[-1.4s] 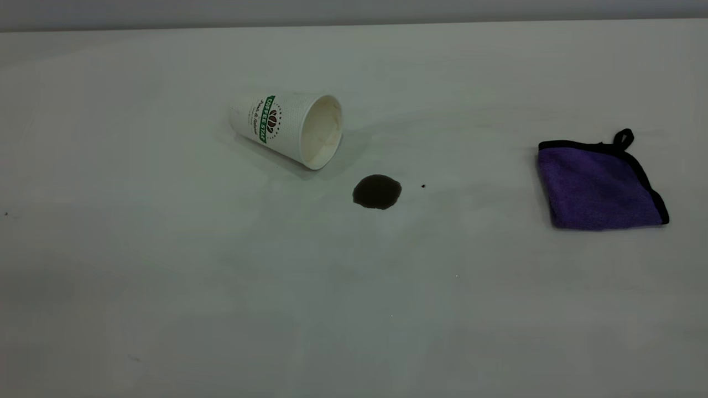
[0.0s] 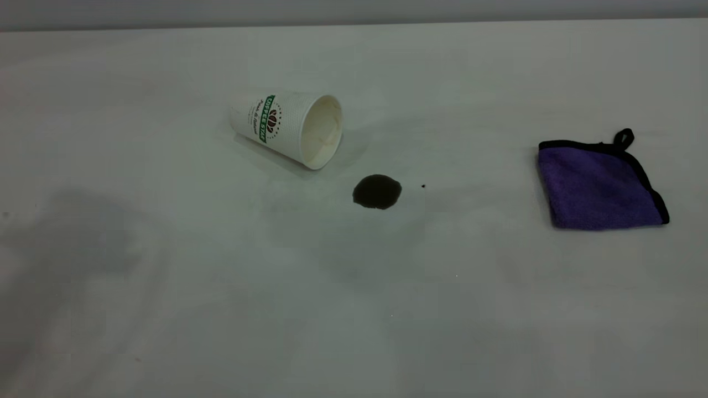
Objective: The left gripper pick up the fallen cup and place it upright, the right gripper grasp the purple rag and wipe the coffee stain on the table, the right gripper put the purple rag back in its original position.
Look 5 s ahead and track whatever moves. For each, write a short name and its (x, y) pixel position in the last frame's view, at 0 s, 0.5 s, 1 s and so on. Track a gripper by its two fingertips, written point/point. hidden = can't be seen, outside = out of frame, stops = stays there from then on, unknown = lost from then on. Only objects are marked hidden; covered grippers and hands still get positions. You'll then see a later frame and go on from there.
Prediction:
white paper cup: (288, 128) (288, 128) (288, 128) (278, 125) (271, 108) (305, 44) (298, 46) (297, 80) stops
robot's left gripper: outside outside/(239, 28) (301, 56)/(340, 99) (296, 74)/(325, 116) (263, 77)/(268, 86) outside (263, 21)/(264, 21) (270, 58)/(283, 60) outside outside outside

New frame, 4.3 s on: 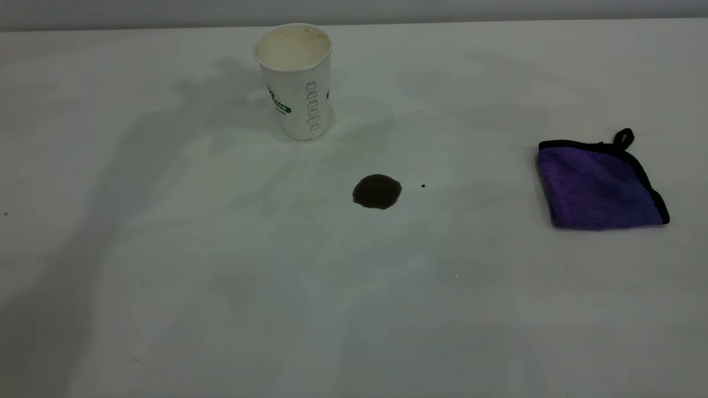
robot's right gripper: outside outside outside outside outside outside outside outside outside outside (693, 116)/outside

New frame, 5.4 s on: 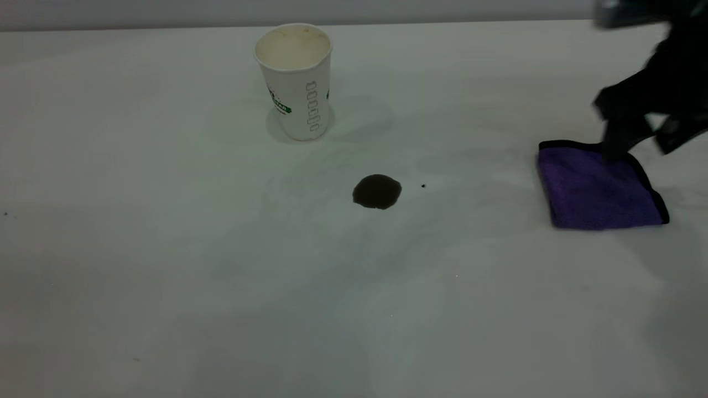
purple rag with black trim: (601, 186) (601, 186) (596, 186) (484, 180) (393, 175) (410, 172) (428, 169) (539, 156) (577, 152) stops
robot's right gripper: (610, 152)/(665, 142) (583, 179)/(627, 168) (598, 182)/(603, 181) (485, 123)/(488, 122) (368, 166)/(372, 164) (345, 195)/(348, 194) (426, 167)/(429, 167) (560, 151)/(564, 151) (589, 72)/(640, 64) outside outside

